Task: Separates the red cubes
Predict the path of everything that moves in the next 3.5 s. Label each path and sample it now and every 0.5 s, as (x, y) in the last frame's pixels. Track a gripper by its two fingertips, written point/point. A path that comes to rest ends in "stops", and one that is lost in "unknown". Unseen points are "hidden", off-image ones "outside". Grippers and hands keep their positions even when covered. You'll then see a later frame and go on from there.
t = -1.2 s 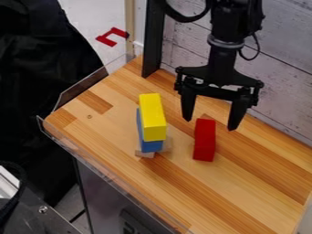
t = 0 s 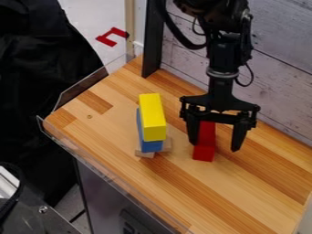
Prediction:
red arch block: (205, 140) (204, 138) (203, 136) (201, 122) stops
black robot gripper: (194, 144)/(234, 151) (193, 144)/(232, 149) (193, 144)/(230, 146) (180, 148)/(216, 151) (184, 138)/(222, 142) (188, 127)/(229, 133) (188, 122)/(232, 129) (187, 117)/(233, 125)

